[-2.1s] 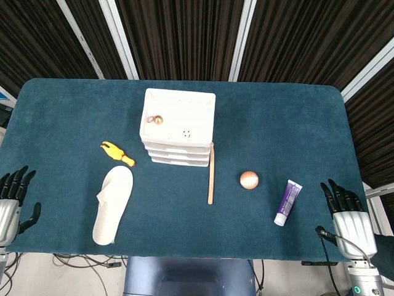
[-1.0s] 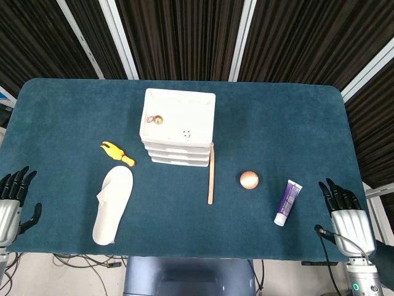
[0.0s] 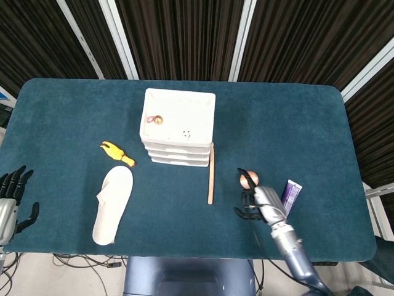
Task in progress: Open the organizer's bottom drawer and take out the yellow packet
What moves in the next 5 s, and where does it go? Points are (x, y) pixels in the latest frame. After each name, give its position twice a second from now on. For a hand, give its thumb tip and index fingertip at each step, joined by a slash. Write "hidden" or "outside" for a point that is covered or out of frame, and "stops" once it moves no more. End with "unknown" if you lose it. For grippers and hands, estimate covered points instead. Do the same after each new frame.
right robot hand: (235, 208)/(238, 168) (203, 203)/(206, 168) (182, 197)/(185, 165) (173, 191)/(177, 160) (170, 187)/(175, 157) (168, 184)/(173, 156) (165, 184)/(170, 155) (163, 184)/(168, 155) (162, 183)/(168, 155) (161, 184)/(165, 156) (160, 187)/(163, 160)

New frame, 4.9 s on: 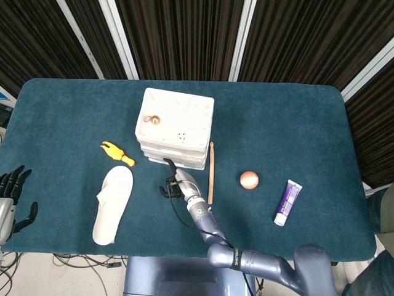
clear plastic drawer: (177, 148) (174, 152) (174, 153) (174, 153) (174, 153) (174, 153) (174, 153) (173, 155) (173, 158) (171, 162) (170, 165)
yellow packet: hidden hidden hidden hidden hidden hidden hidden (174, 154) (173, 157) (172, 161) (171, 165)
right robot hand: (160, 186)/(164, 159) (158, 192)/(161, 165) (161, 194)/(162, 166) (161, 202)/(159, 173) (165, 198)/(162, 169) (170, 191)/(168, 161) (173, 191)/(170, 162) (172, 192)/(168, 165) (172, 195)/(167, 170) (172, 198)/(166, 174) (172, 202)/(166, 179)

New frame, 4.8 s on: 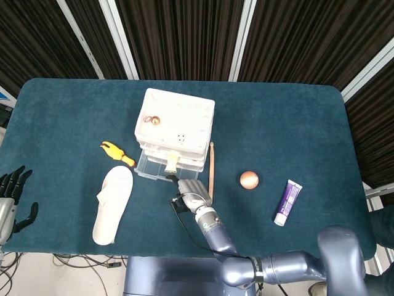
clear plastic drawer: (171, 164) (170, 167) (169, 170) stops
yellow packet: (172, 164) (171, 167) (170, 170) (169, 171) (169, 172) (169, 173) (169, 173) (169, 173) hidden hidden hidden
right robot hand: (172, 201)/(166, 177) (172, 204)/(165, 181) (171, 207)/(164, 184) (171, 208)/(164, 185) (173, 208)/(166, 184) (175, 208)/(168, 183) (172, 205)/(164, 177) (169, 198)/(156, 168) (164, 190)/(151, 163) (163, 186)/(151, 164) (164, 184)/(154, 166)

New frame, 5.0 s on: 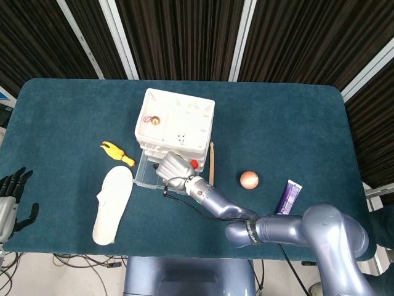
yellow packet: hidden (169, 173) hidden hidden hidden hidden hidden (176, 171) (223, 169) (239, 177) (234, 185)
right robot hand: (164, 184)/(154, 166) (164, 183)/(158, 168) (165, 181)/(160, 170) (165, 179)/(161, 172) (165, 178)/(162, 172) (164, 177)/(161, 171) (165, 176)/(159, 168) (175, 174)/(165, 163) (222, 173)/(213, 159) (238, 182)/(230, 167) (233, 190)/(226, 175)

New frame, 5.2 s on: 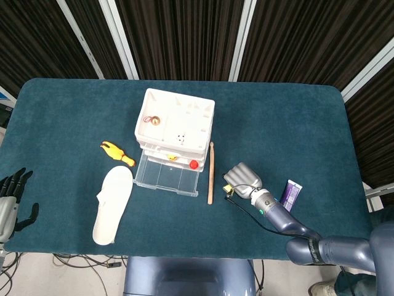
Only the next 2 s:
yellow packet: (232, 186) (234, 195) (236, 198) stops
right robot hand: (231, 192)/(224, 177) (230, 196)/(223, 175) (238, 191)/(230, 167) (276, 179)/(272, 144) (304, 201)/(308, 159)

